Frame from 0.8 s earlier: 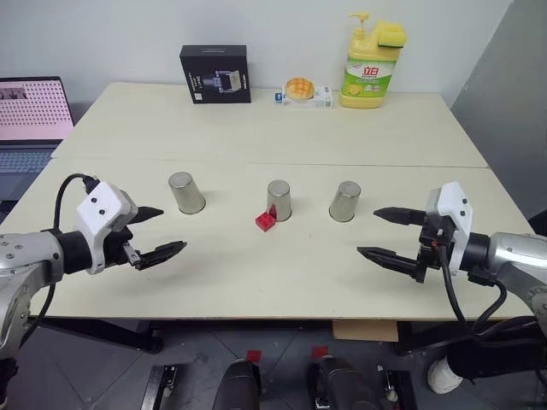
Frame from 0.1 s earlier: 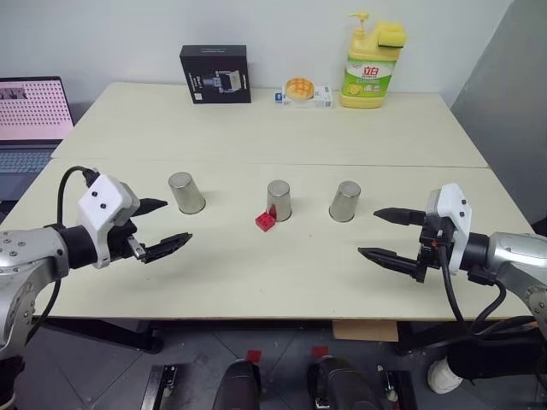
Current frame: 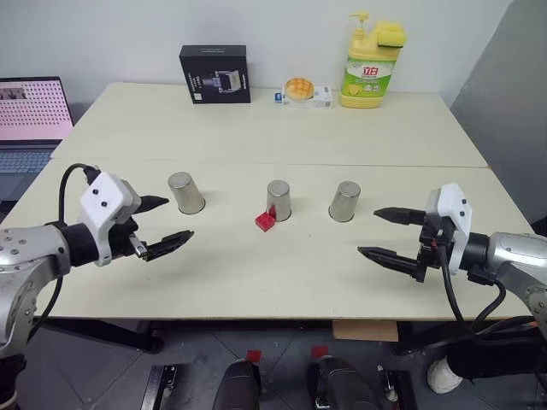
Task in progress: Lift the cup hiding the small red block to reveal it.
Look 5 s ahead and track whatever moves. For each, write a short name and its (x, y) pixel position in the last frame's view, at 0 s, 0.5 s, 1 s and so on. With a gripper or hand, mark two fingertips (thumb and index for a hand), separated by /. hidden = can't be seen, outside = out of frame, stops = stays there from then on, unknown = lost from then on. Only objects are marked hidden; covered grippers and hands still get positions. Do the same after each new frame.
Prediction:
small red block: (265, 221) (265, 221) (265, 221) hidden hidden hidden hidden hidden (195, 203) stops
steel cup: (279, 201) (279, 201) (279, 201) (269, 211) (226, 203) (185, 194) (188, 193) (186, 193) (176, 181) (160, 179) (149, 186)
steel cup: (186, 193) (186, 193) (186, 193) (186, 193) (224, 195) (261, 197) stops
left gripper: (169, 200)/(194, 232) (170, 198)/(195, 229) (173, 200)/(198, 231) (175, 202)/(199, 233) (175, 202)/(199, 232) (168, 197)/(194, 225) (159, 181)/(188, 197) (181, 179)/(210, 191) (168, 165)/(196, 175) (150, 165)/(176, 171) (135, 172)/(166, 176)
right gripper: (373, 213)/(357, 249) (376, 208)/(359, 243) (376, 206)/(359, 242) (376, 207)/(359, 243) (376, 207)/(359, 243) (368, 208)/(351, 244) (325, 201)/(315, 244) (319, 206)/(309, 249) (321, 211)/(310, 254) stops
hand on the left: outside outside (300, 186)/(263, 173) (286, 210)/(255, 203) (237, 212)/(216, 196) (205, 202)/(166, 180) (491, 135)/(473, 131) outside outside outside outside
hand on the right: outside outside outside (295, 84)/(289, 61) (272, 138)/(271, 136) (242, 190)/(237, 203) outside outside outside outside outside

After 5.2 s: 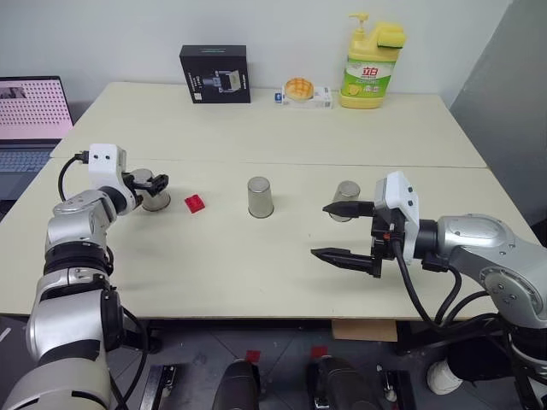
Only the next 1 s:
left gripper: (133, 174)/(168, 178) (127, 165)/(160, 186) (127, 206)/(153, 233)
right gripper: (322, 209)/(310, 251) (329, 202)/(315, 243) (361, 211)/(347, 249)

